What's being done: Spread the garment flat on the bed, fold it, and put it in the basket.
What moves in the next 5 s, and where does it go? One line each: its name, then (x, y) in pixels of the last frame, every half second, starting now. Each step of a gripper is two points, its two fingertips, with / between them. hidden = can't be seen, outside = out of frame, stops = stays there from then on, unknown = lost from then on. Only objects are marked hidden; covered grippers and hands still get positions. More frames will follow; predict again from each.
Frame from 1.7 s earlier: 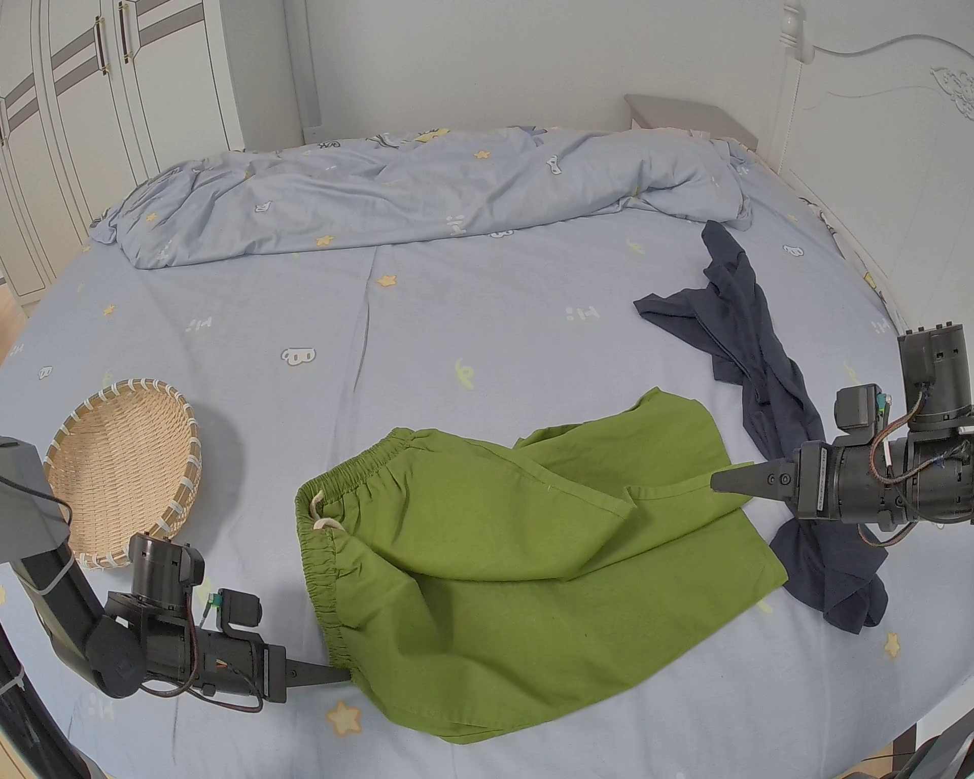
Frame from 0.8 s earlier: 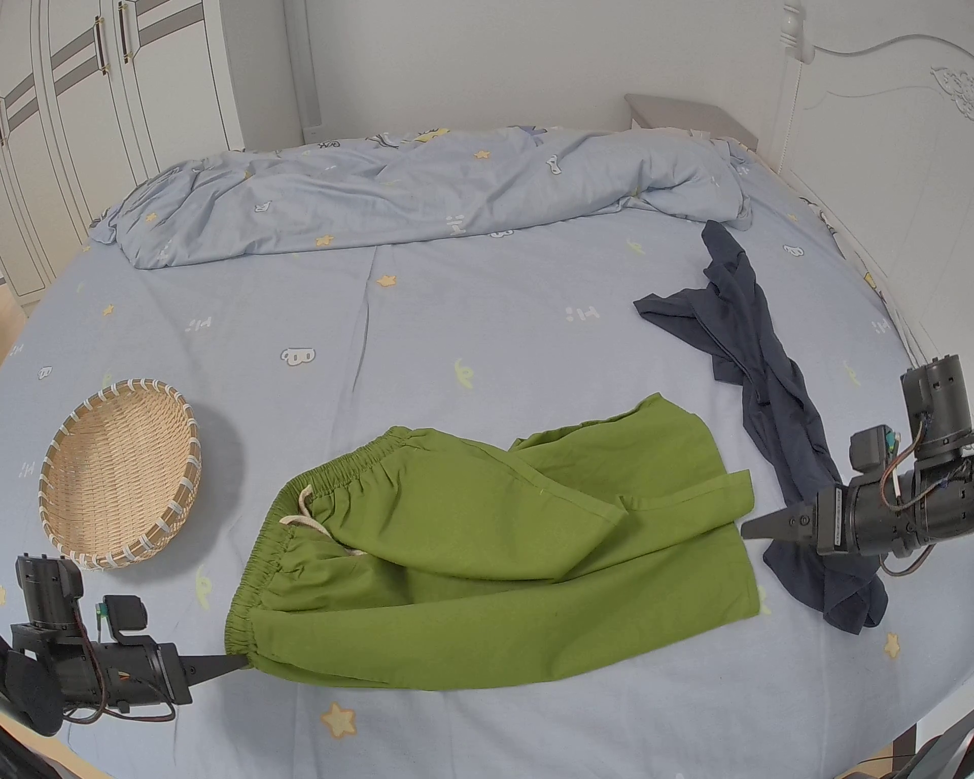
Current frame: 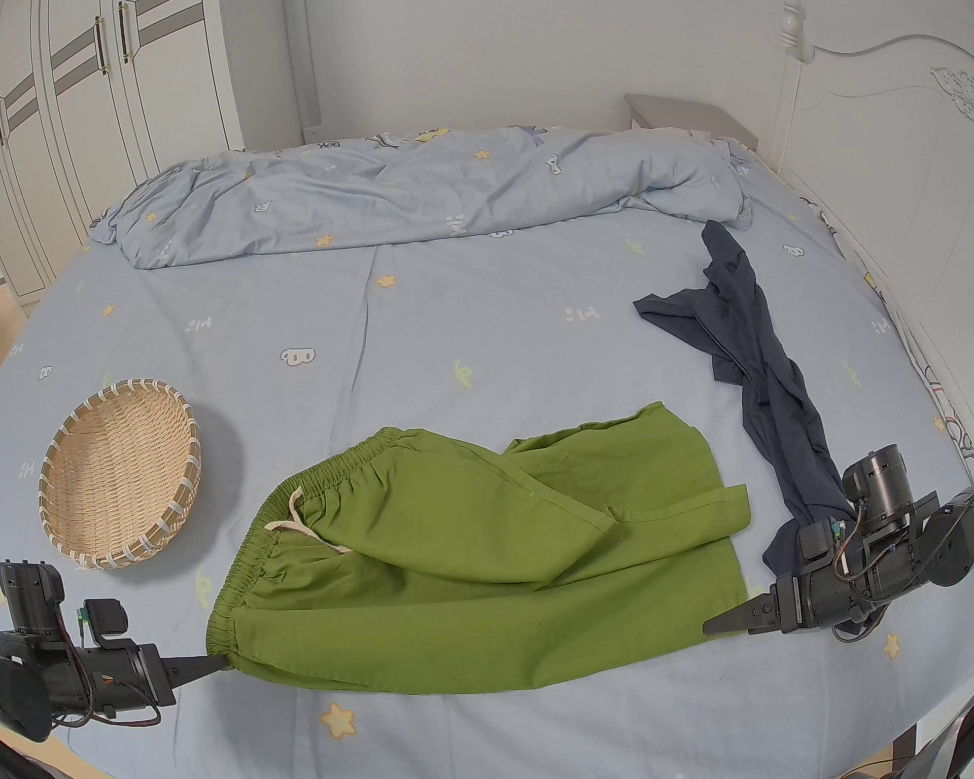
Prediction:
green shorts: (490, 560) (491, 563) (492, 565) (495, 577) (504, 615) stops
robot's left gripper: (222, 658)/(224, 658) (227, 661)/(230, 661) (227, 662)/(230, 662) (220, 667)/(223, 667) (214, 700)/(218, 701) (219, 708)/(224, 709) (206, 706)/(245, 712) (156, 588)/(196, 576) (226, 434)/(277, 400) (339, 436)/(398, 410) (363, 462)/(422, 442)
robot's right gripper: (706, 629)/(750, 629) (691, 621)/(735, 623) (715, 628)/(719, 628) (737, 655)/(742, 655) (756, 697)/(760, 695) (739, 705)/(744, 704) (712, 717)/(762, 699) (756, 589)/(800, 582) (770, 446)/(811, 451) (748, 454)/(791, 457) (733, 471)/(778, 471)

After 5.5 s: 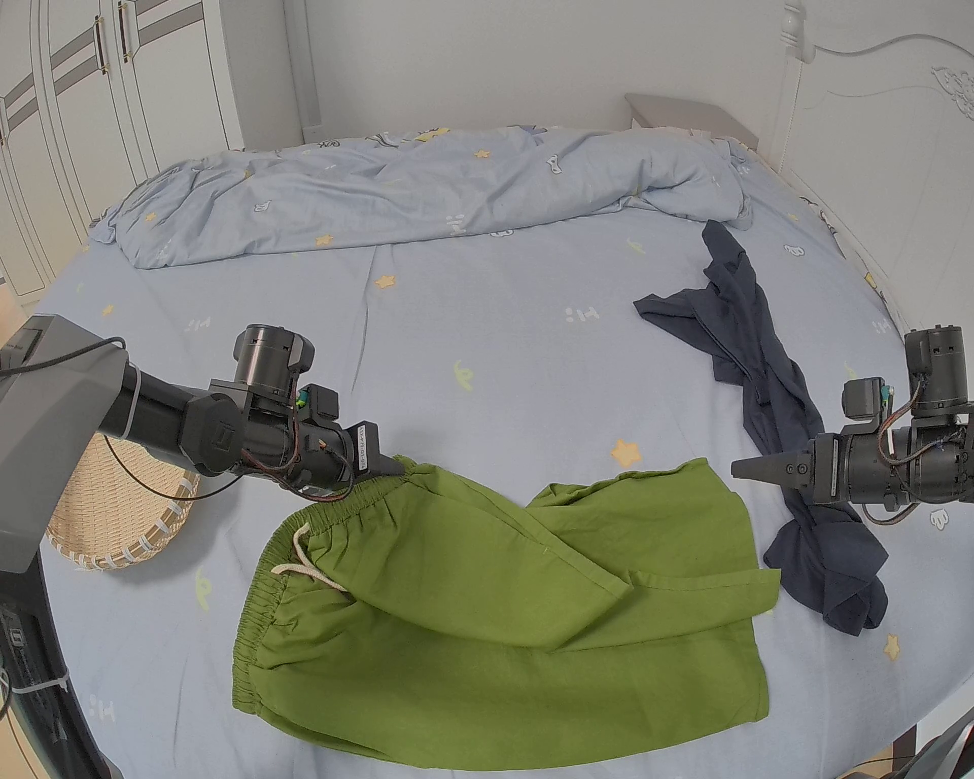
green shorts: (507, 618) (500, 610) (496, 606) (496, 605) (496, 604) (494, 601) (491, 571) (488, 548) (484, 540) (496, 526) (492, 533)
robot's left gripper: (396, 469)/(401, 467) (353, 432)/(359, 430) (345, 433)/(351, 431) (344, 431)/(350, 429) (342, 428)/(348, 426) (338, 426)/(344, 424) (275, 405)/(281, 403) (228, 383)/(233, 379) (227, 387)/(233, 384) stops
robot's right gripper: (734, 470)/(779, 471) (752, 456)/(796, 463) (748, 523)/(793, 526) (740, 571)/(783, 563) (743, 583)/(763, 577) (757, 563)/(760, 562) (745, 403)/(749, 402) (690, 311)/(695, 310) (684, 297)/(689, 297) (724, 284)/(730, 283) (751, 314)/(757, 314)

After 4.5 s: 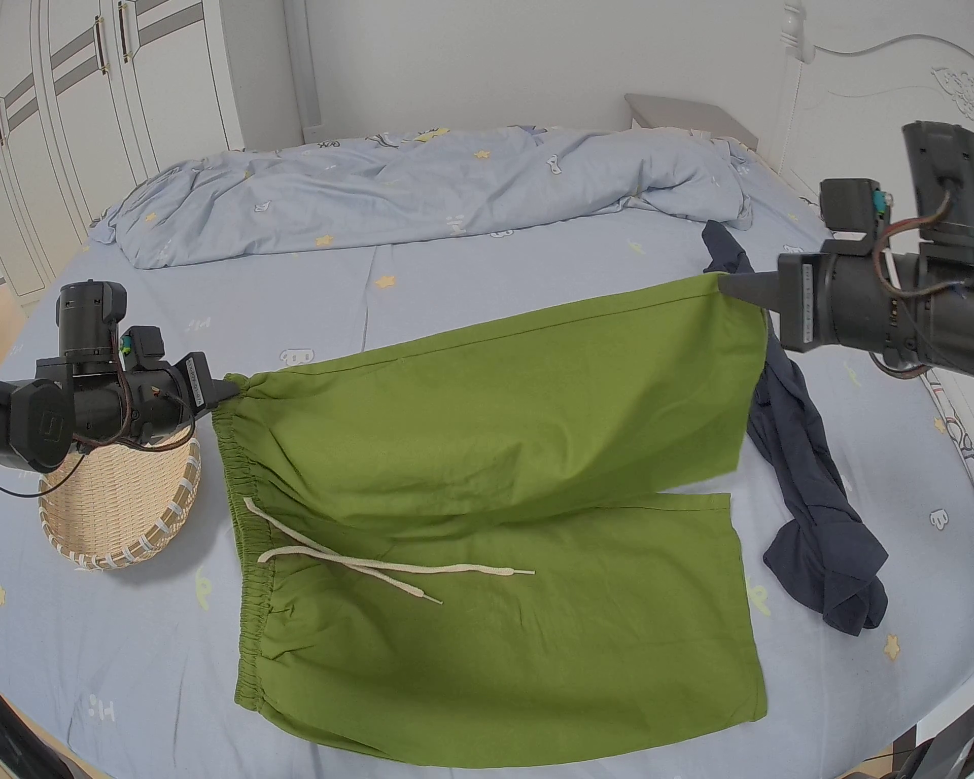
green shorts: (496, 526) (492, 533) (489, 540) (489, 540) (490, 534) (490, 538) (492, 546) stops
robot's left gripper: (231, 390)/(236, 387) (233, 392)/(239, 389) (233, 383)/(238, 380) (243, 375)/(249, 372) (247, 384)/(253, 382) (252, 382)/(258, 381) (242, 391)/(284, 378) (227, 390)/(285, 369) (214, 533)/(264, 506) (231, 686)/(270, 669) (243, 706)/(287, 692)
robot's right gripper: (724, 284)/(730, 283) (751, 314)/(757, 314) (694, 303)/(700, 303) (657, 307)/(662, 307) (653, 305)/(658, 305) (647, 317)/(652, 316) (610, 326)/(668, 321) (621, 328)/(681, 326) (695, 411)/(756, 418) (744, 477)/(800, 490) (734, 488)/(791, 498)

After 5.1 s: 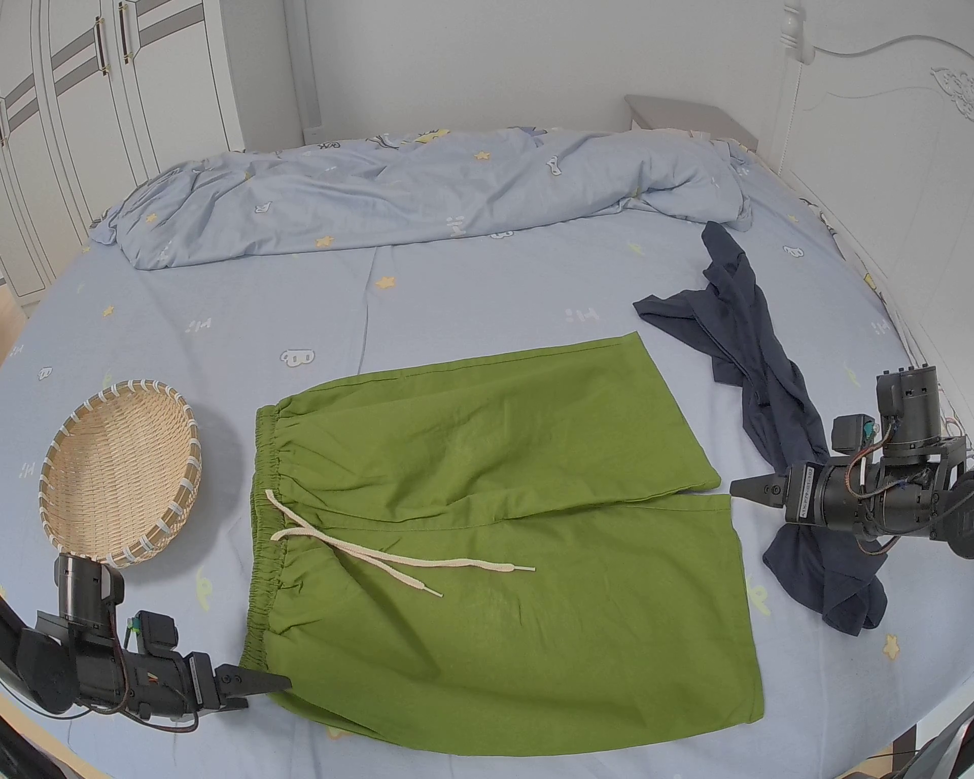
robot's left gripper: (245, 697)/(288, 682) (256, 676)/(295, 658) (252, 661)/(286, 644) (253, 661)/(256, 659) (200, 658)/(203, 657) (205, 669)/(208, 668) stops
robot's right gripper: (733, 488)/(791, 498) (735, 484)/(792, 494) (737, 482)/(794, 492) (737, 487)/(794, 496) (721, 575)/(777, 573) (719, 696)/(763, 686) (696, 741)/(742, 723) (671, 761)/(717, 738) (700, 760)/(710, 755) (724, 757)/(727, 755) (726, 755)/(732, 751)

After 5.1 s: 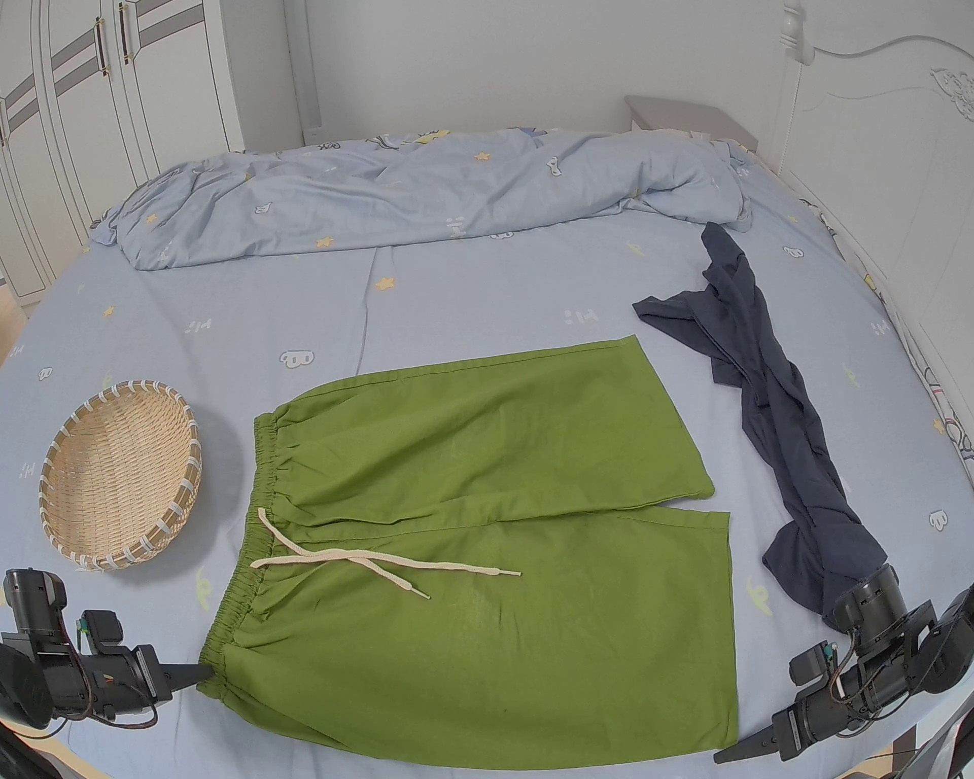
green shorts: (484, 563) (484, 564) (484, 564) (484, 566) (485, 572) (483, 523) (485, 453) (490, 428) (488, 431) (487, 435) (485, 440)
robot's left gripper: (207, 670)/(210, 668) (208, 670)/(211, 668) (207, 669)/(210, 668) (204, 668)/(206, 666) (192, 672)/(195, 670) (173, 607)/(176, 605) (151, 467)/(154, 464) (192, 409)/(196, 406) (224, 391)/(228, 388) (233, 405)/(237, 402) (236, 409)/(240, 406)
robot's right gripper: (718, 758)/(739, 747) (694, 744)/(737, 723) (679, 742)/(722, 721) (714, 742)/(717, 741) (729, 748)/(732, 746) (729, 583)/(732, 582) (719, 339)/(724, 340) (694, 303)/(700, 305) (686, 314)/(690, 315) (670, 330)/(675, 331) (657, 349)/(662, 350)

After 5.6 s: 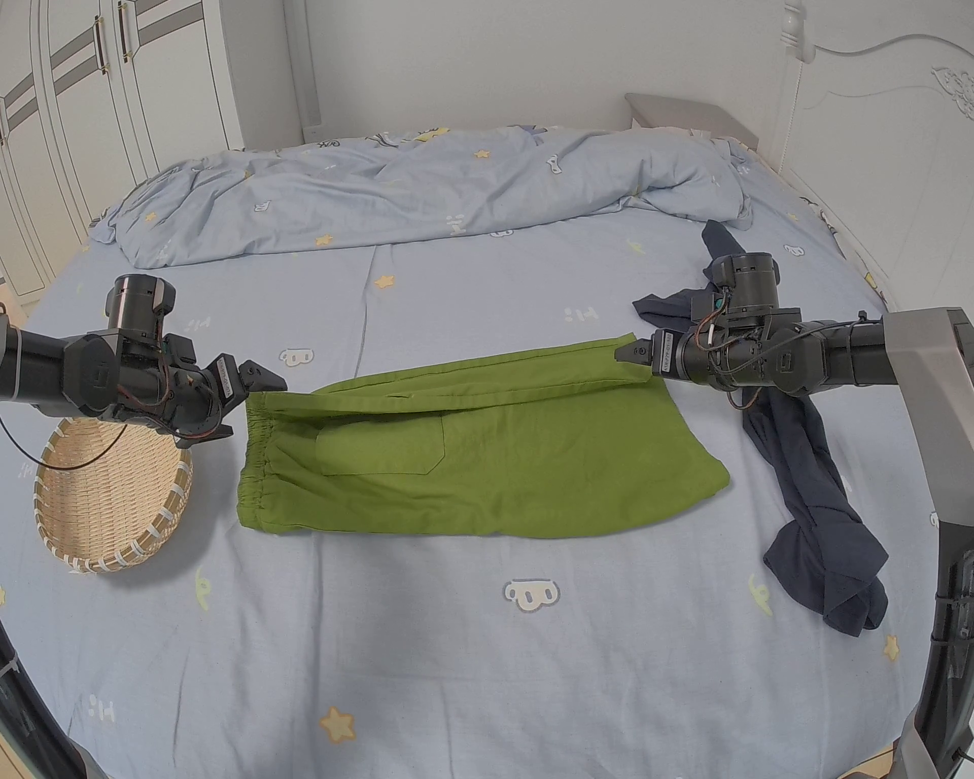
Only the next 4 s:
green shorts: (484, 446) (483, 445) (479, 440) (478, 435) (478, 435) (478, 435) (476, 434) (472, 432) (469, 430)
robot's left gripper: (232, 425)/(283, 385) (259, 404)/(311, 359) (271, 378)/(315, 329) (260, 365)/(306, 313) (244, 430)/(288, 378) (250, 465)/(297, 425) (260, 466)/(305, 428) (280, 449)/(287, 444) (268, 425)/(276, 418)
robot's right gripper: (619, 355)/(676, 366) (621, 360)/(679, 371) (643, 348)/(701, 362) (667, 342)/(721, 367) (676, 372)/(723, 403) (682, 388)/(728, 419) (684, 388)/(730, 420) (685, 388)/(731, 420) (680, 417)/(727, 444)

